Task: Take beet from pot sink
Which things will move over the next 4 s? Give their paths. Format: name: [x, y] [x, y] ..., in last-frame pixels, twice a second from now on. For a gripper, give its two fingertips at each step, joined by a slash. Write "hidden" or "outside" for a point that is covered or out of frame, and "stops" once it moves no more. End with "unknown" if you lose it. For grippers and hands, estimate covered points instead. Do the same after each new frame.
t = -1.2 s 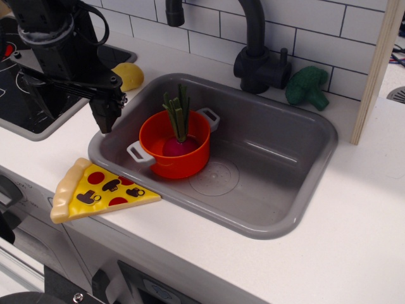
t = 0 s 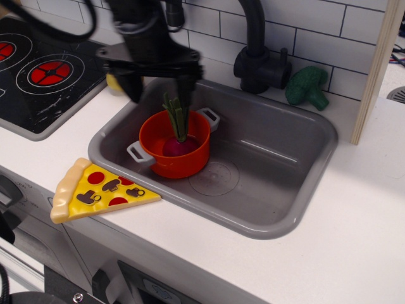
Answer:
purple toy beet with green stalks: [180, 131] [180, 131] [180, 131] [182, 117] [186, 99] [207, 123] [242, 175] [258, 192] [258, 189]
black robot gripper: [136, 103]/[186, 106] [152, 107]/[202, 112] [160, 112]/[188, 115] [168, 90]/[186, 92] [173, 64]/[186, 63] [196, 85]/[210, 82] [235, 140]/[250, 138] [252, 162]/[272, 161] [253, 163]/[278, 162]

